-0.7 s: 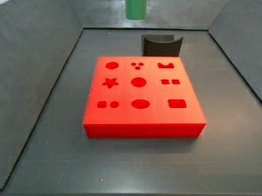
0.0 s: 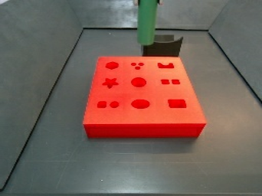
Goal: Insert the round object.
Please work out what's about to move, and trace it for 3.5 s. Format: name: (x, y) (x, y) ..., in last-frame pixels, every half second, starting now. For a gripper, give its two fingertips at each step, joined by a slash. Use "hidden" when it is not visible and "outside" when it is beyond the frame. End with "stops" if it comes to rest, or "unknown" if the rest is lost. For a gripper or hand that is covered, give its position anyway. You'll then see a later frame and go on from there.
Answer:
green cylinder: (147, 20) (147, 37) (147, 54) (142, 60) (139, 63) (135, 67) (139, 77) (141, 85)
red block with shaped holes: (142, 97) (142, 97) (142, 97) (142, 97) (142, 97) (140, 97) (143, 100) (146, 102)
robot gripper: (138, 6)/(158, 5) (138, 29)/(158, 28) (138, 52)/(158, 51) (133, 56)/(153, 56) (130, 60)/(149, 58) (125, 63)/(144, 63) (130, 74)/(148, 74) (132, 83)/(150, 82)

